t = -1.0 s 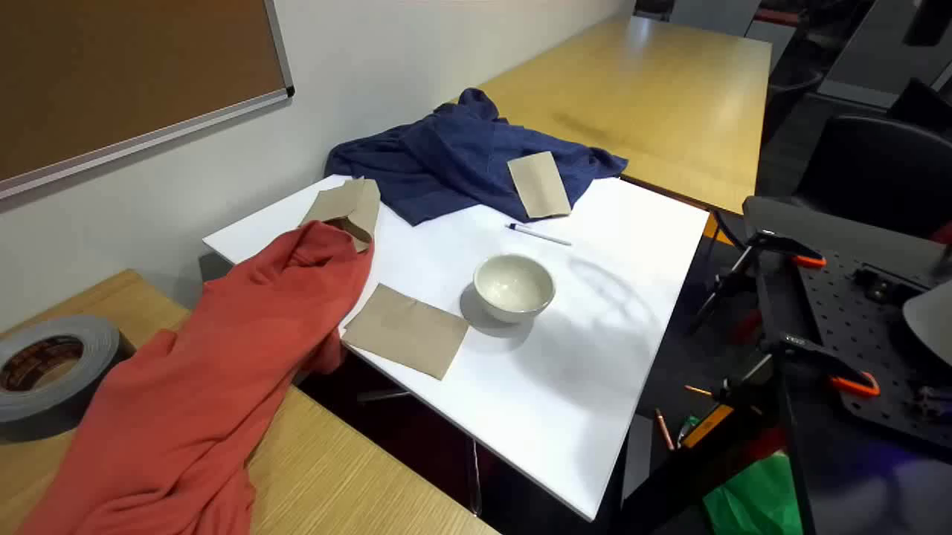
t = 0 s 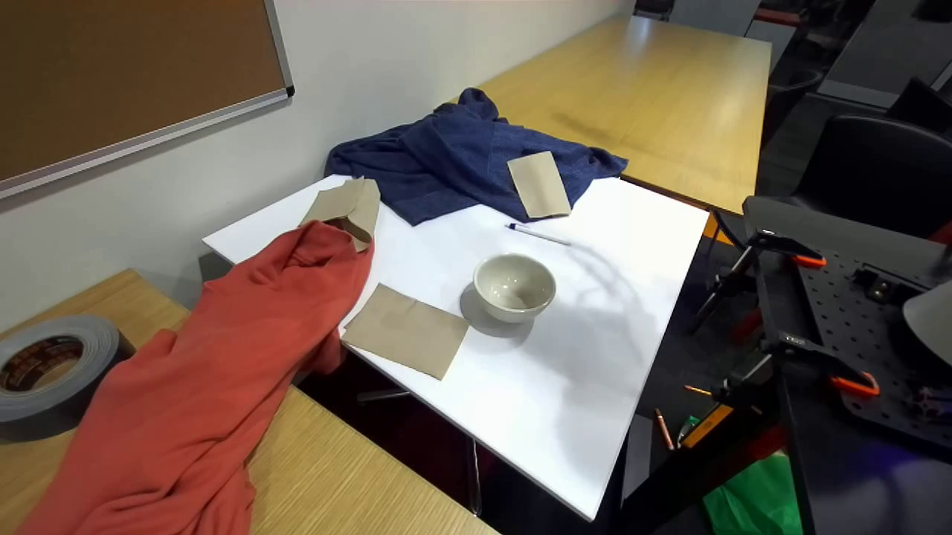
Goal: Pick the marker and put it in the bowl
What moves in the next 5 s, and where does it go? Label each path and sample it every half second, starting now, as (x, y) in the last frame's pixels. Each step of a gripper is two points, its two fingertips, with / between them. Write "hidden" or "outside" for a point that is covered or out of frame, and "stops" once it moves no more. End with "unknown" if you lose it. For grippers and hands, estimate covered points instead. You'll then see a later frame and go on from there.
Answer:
gripper: (842, 21)/(919, 20) (721, 47)/(739, 57) (651, 86)/(641, 102) (638, 112)/(622, 129) (630, 112)/(611, 128) (601, 134)/(576, 151) (583, 164)/(559, 184) (572, 184)/(552, 206) (564, 197)/(548, 219) (558, 207)/(544, 229) (551, 216)/(537, 239)

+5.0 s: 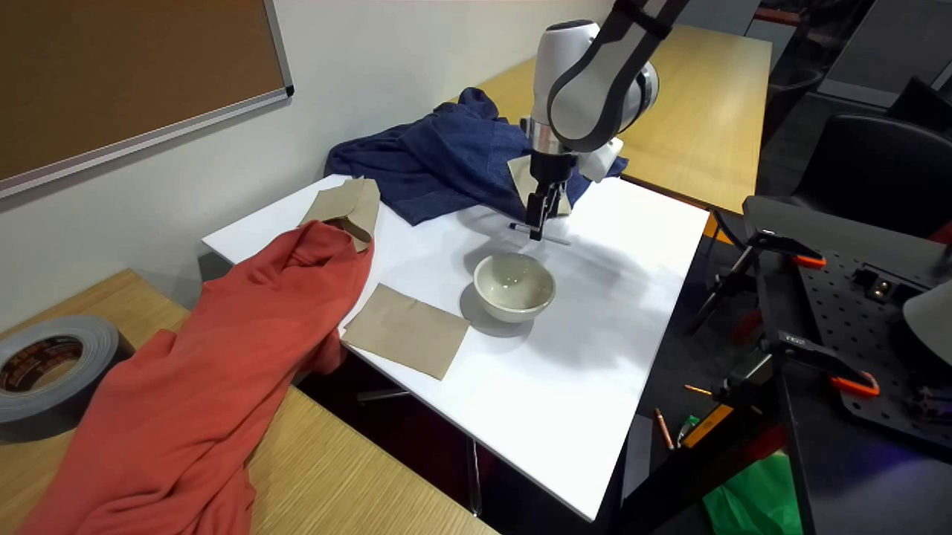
white marker with dark cap: (538, 233) (538, 233) (539, 234) (540, 234) (536, 227) (533, 219) (529, 214) (523, 222) (516, 230) (506, 240) (499, 252)
gripper: (551, 216)/(537, 239) (546, 219)/(532, 240) (541, 229)/(533, 241) (539, 232)/(537, 235) (532, 210)/(530, 213) (529, 201)/(528, 204) (525, 214)/(525, 218) (519, 221)/(521, 226) (517, 228)/(519, 233) (499, 239)/(501, 244) (496, 251)/(498, 256)

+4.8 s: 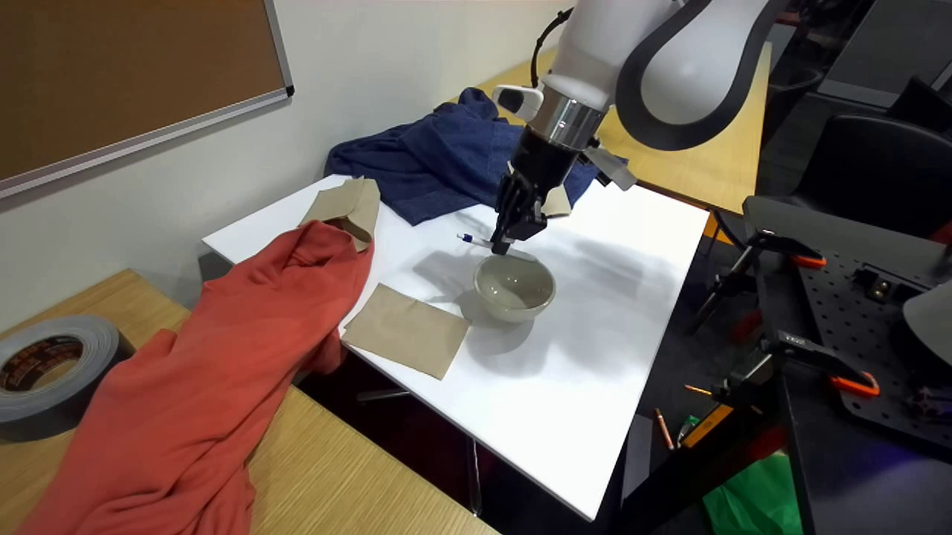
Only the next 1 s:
white marker with dark cap: (498, 247) (500, 260) (501, 274)
gripper: (496, 247)/(498, 252) (497, 255)/(499, 260) (495, 249)/(505, 270)

